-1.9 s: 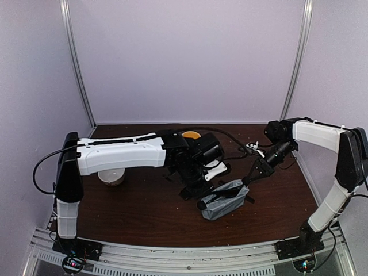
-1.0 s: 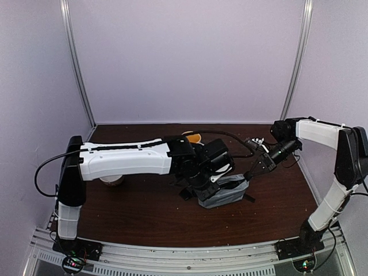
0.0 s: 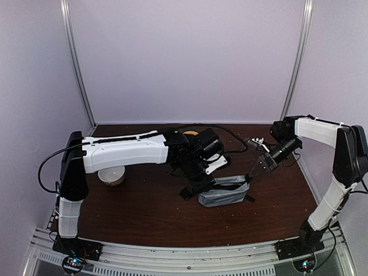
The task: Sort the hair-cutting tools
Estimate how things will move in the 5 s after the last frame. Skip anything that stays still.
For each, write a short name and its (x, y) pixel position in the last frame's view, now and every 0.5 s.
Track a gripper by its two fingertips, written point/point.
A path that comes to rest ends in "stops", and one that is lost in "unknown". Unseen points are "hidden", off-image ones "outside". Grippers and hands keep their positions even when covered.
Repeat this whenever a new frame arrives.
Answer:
grey zippered pouch: (224, 191) (224, 191) (224, 191) (224, 191) (224, 191) (224, 191) (224, 191) (224, 191) (210, 198) (195, 203) (182, 208)
robot's left gripper: (202, 180)/(208, 190) (178, 180)/(187, 185) (189, 185)/(197, 187) (192, 187)/(197, 188) (194, 188)/(196, 188) (194, 189)/(195, 189) (194, 188)/(195, 188) (194, 188)/(195, 188) (185, 191)/(185, 191) (166, 207)/(167, 207) (150, 198)/(153, 199)
robot's right gripper: (250, 176)/(250, 175) (253, 163)/(254, 157) (222, 180)/(222, 176) (214, 190)/(213, 184) (212, 187)/(212, 186) (216, 188)/(216, 187) (216, 189)/(216, 188) (223, 189)/(222, 181) (241, 173)/(242, 164) (242, 189)/(244, 181) (244, 197)/(247, 189)

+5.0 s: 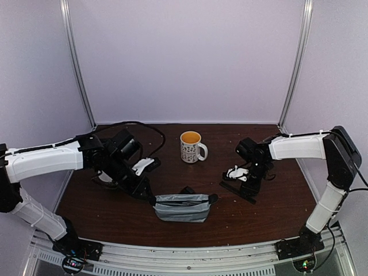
long black comb: (238, 193) (238, 193) (237, 195) (234, 202) (227, 180) (221, 167) (216, 172) (214, 173) (216, 167) (219, 162) (221, 163)
robot's left gripper: (151, 198)/(153, 199) (151, 182)/(157, 185) (156, 167)/(163, 170) (158, 165)/(164, 168) (152, 168)/(158, 172) (176, 154)/(180, 164) (193, 161)/(196, 169) (198, 167)/(198, 168) (194, 164)/(194, 165) (196, 156)/(196, 157) (196, 158)/(196, 158)
robot's right gripper: (244, 197)/(246, 189) (246, 199)/(249, 190) (245, 206)/(245, 200) (243, 207)/(243, 206) (250, 191)/(250, 190) (231, 174)/(231, 174) (230, 181)/(230, 181) (230, 183)/(230, 182) (241, 173)/(240, 163) (238, 175)/(237, 169) (241, 168)/(240, 165)

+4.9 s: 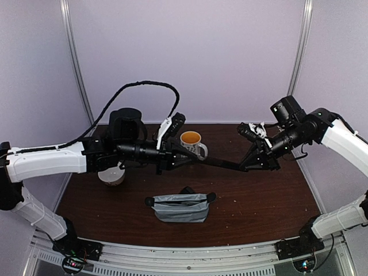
long black comb: (221, 163) (223, 161) (227, 155) (219, 167) (209, 183) (198, 194) (187, 198) (185, 200) (184, 201) stops
robot's left gripper: (195, 158)/(196, 158) (195, 158)/(195, 159) (162, 158)/(170, 164) (135, 196)/(143, 198) (144, 200)/(149, 202) (150, 200)/(151, 200) (154, 201)/(155, 201) stops
robot's right gripper: (241, 168)/(240, 165) (239, 169)/(239, 168) (247, 157)/(247, 156) (232, 166)/(232, 166) (225, 181)/(225, 181) (218, 187)/(218, 186) (206, 191)/(206, 191) (199, 197)/(199, 196) (198, 204)/(198, 204) (197, 200)/(197, 200) (202, 200)/(201, 191)

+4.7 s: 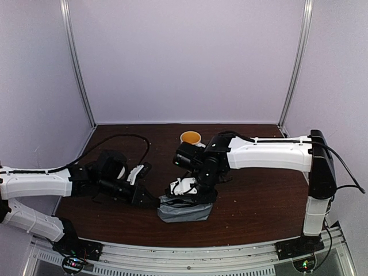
grey zippered pouch: (185, 207) (185, 206) (196, 203) (207, 199) (215, 198) (218, 199) (220, 200) stops
robot's left gripper: (155, 202)/(156, 202) (155, 201)/(155, 201) (157, 201)/(157, 201) (174, 195)/(175, 195) (196, 197)/(196, 197) (174, 186)/(183, 193) (167, 174)/(182, 191) (179, 178)/(190, 193) (185, 184)/(193, 194) (184, 187)/(192, 197) (185, 189)/(191, 197)
robot's right gripper: (197, 203)/(196, 198) (212, 184)/(212, 173) (217, 200)/(218, 195) (234, 190)/(234, 190) (253, 188)/(253, 187) (250, 187)/(253, 181) (265, 159)/(272, 152) (273, 141)/(290, 137) (272, 142)/(288, 138) (270, 143)/(285, 139) (269, 144)/(283, 140)

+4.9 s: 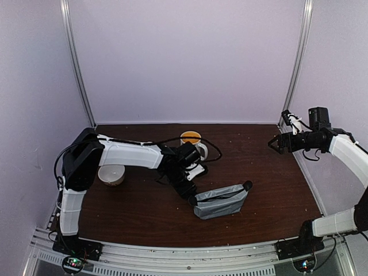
robot's left gripper: (185, 189)/(192, 197) (173, 177)/(180, 186) (205, 176)/(210, 184) (218, 192)/(223, 197) (219, 195)/(224, 199) (219, 193)/(227, 198) (211, 176)/(216, 187) (187, 187)/(196, 198) (185, 194)/(194, 199) (190, 199)/(190, 199) (176, 187)/(179, 188)
robot's right gripper: (269, 144)/(283, 140) (267, 144)/(281, 140) (265, 148)/(276, 144) (264, 151)/(275, 146) (263, 154)/(273, 148) (262, 155)/(272, 150) (263, 158)/(271, 152) (248, 187)/(251, 179) (248, 188)/(251, 182) (250, 185)/(250, 185) (252, 178)/(253, 178)

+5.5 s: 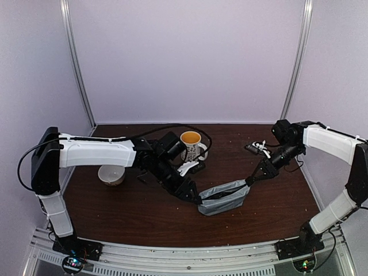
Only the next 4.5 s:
grey zippered pouch: (223, 197) (222, 186) (217, 194) (199, 199) (195, 201) stops
robot's left gripper: (191, 199)/(198, 202) (193, 186)/(193, 187) (188, 196)/(188, 196) (165, 194)/(166, 194) (174, 174)/(184, 177) (201, 187)/(211, 187) (206, 193)/(216, 191) (209, 195)/(219, 193) (214, 195)/(222, 193) (216, 196)/(222, 194)
robot's right gripper: (251, 180)/(251, 179) (254, 172)/(254, 171) (246, 179)/(246, 178) (227, 188)/(227, 188) (225, 188)/(225, 188) (225, 186)/(225, 186) stops

